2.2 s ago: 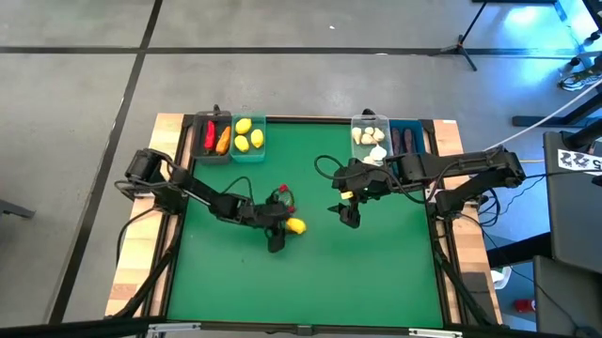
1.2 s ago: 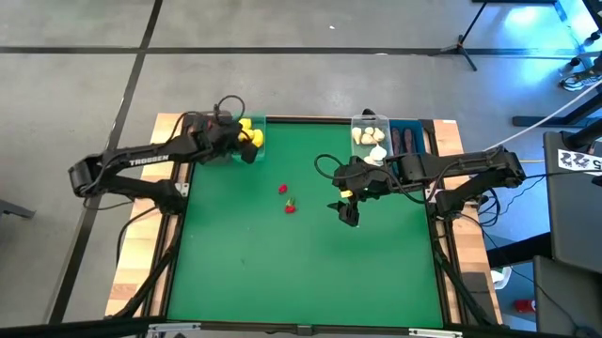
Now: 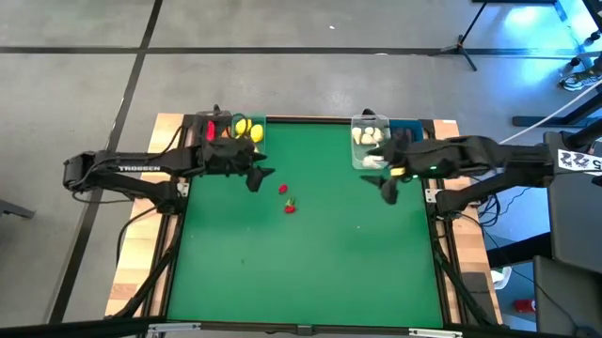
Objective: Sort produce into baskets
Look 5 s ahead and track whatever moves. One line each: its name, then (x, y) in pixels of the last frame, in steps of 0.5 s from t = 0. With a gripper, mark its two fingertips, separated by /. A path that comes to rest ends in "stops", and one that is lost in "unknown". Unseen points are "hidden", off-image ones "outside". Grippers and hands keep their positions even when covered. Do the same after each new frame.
small red pepper: (283, 189) (283, 189) (283, 189) (283, 189) (283, 189) (282, 186) (282, 183) (281, 182) (285, 168) (252, 133) (255, 137)
robot's left gripper: (267, 158)/(275, 170) (271, 164)/(278, 178) (278, 162)/(286, 177) (278, 169)/(288, 182) (276, 176)/(287, 187) (277, 180)/(288, 190) (280, 180)/(286, 186) (283, 181)/(286, 184) (287, 167)/(289, 170) (253, 133)/(257, 135) (245, 133)/(256, 138)
robot's right gripper: (358, 177)/(365, 154) (378, 166)/(383, 146) (377, 163)/(385, 145) (378, 162)/(385, 145) (378, 162)/(385, 147) (378, 163)/(386, 148) (378, 162)/(386, 147) (378, 162)/(386, 147) (379, 160)/(387, 145) stops

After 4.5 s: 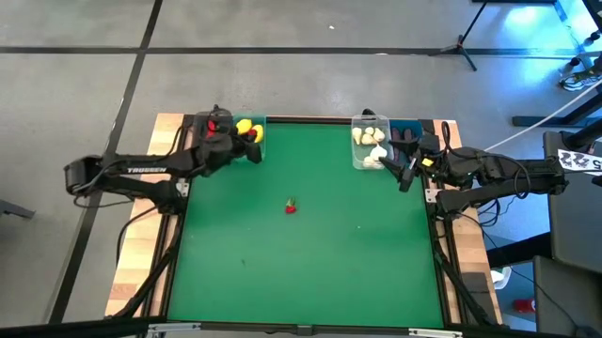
small red pepper: (252, 133) (255, 137) (257, 141) (260, 145) hidden hidden hidden hidden hidden (262, 143) hidden
robot's left gripper: (253, 133)/(257, 135) (245, 133)/(256, 138) (252, 138)/(261, 146) (248, 129)/(258, 134) (253, 136)/(263, 140) (253, 142)/(263, 148) (255, 149)/(263, 154) (262, 144)/(264, 144) (251, 140)/(251, 140) (254, 119)/(254, 119) (262, 134)/(265, 143)
robot's right gripper: (379, 158)/(389, 143) (380, 157)/(389, 142) (380, 157)/(389, 142) (381, 153)/(393, 138) (381, 154)/(393, 138) (383, 149)/(396, 134) (387, 142)/(401, 128) stops

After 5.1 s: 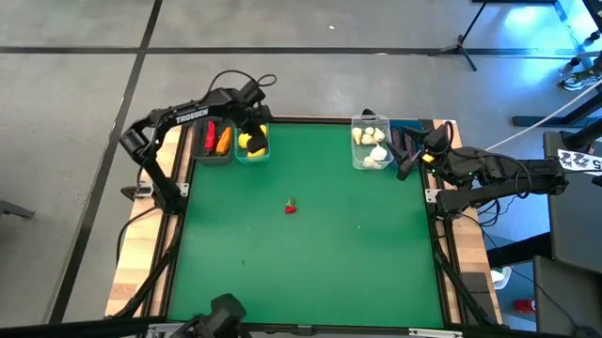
robot's left gripper: (262, 133)/(265, 143) (264, 138)/(266, 147) (264, 142)/(266, 151) (264, 142)/(267, 151) (267, 144)/(268, 148) (267, 141)/(267, 142) (238, 132)/(239, 133) (215, 132)/(217, 133) (217, 131)/(218, 132) (216, 135)/(218, 136) (219, 144)/(221, 145)
robot's right gripper: (387, 142)/(402, 128) (389, 142)/(405, 128) (396, 137)/(412, 124) stops

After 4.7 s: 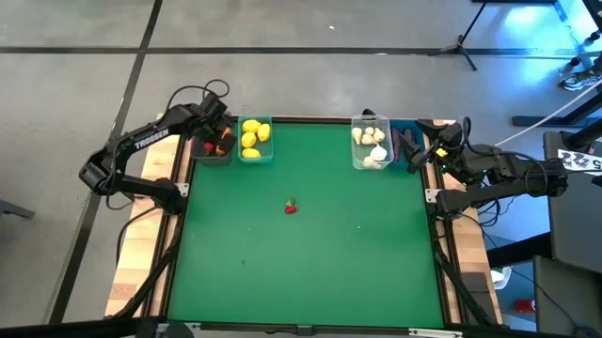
robot's left gripper: (216, 138)/(218, 139) (221, 146)/(222, 146) (219, 146)/(221, 146) (219, 147)/(225, 148) (239, 150)/(249, 154) (279, 164)/(283, 174) (291, 182)/(295, 194) (290, 189)/(295, 200) (288, 190)/(294, 202) stops

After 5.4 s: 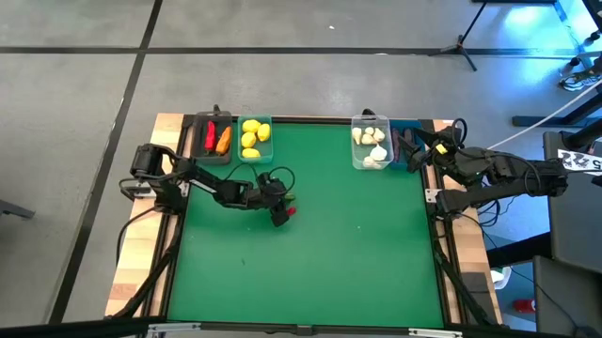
small red pepper: (291, 211) (291, 211) (291, 211) (291, 211) (291, 211) (291, 211) (291, 211) (291, 211) (290, 211) (286, 204) (276, 175)
robot's left gripper: (288, 193)/(291, 200) (289, 189)/(291, 192) (252, 137)/(255, 139) (207, 137)/(214, 137) (231, 134)/(242, 136) (268, 167)/(274, 177) (287, 194)/(293, 206) (292, 204)/(299, 214) (290, 206)/(297, 214) (295, 209)/(298, 214) (268, 159)/(272, 161)
robot's right gripper: (398, 138)/(413, 129) (398, 137)/(413, 129) (398, 138)/(413, 130) (398, 138)/(413, 130) (398, 138)/(413, 130) (398, 139)/(413, 130) (393, 145)/(407, 136) (388, 153)/(400, 142) stops

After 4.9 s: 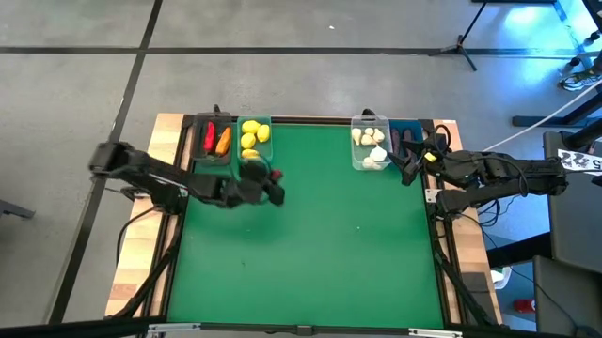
robot's left gripper: (280, 172)/(284, 175) (210, 133)/(215, 133) (206, 131)/(217, 130) (239, 142)/(243, 145) (203, 140)/(200, 152) (229, 167)/(223, 179) (235, 181)/(231, 195) (239, 182)/(238, 195) stops
robot's right gripper: (387, 154)/(400, 143) (387, 154)/(400, 142) (388, 152)/(401, 141) (389, 158)/(400, 146) (403, 157)/(408, 145) (388, 175)/(392, 160) (385, 185)/(388, 167) (377, 188)/(380, 172) (376, 183)/(382, 168) (373, 194)/(377, 176) (373, 194)/(377, 177)

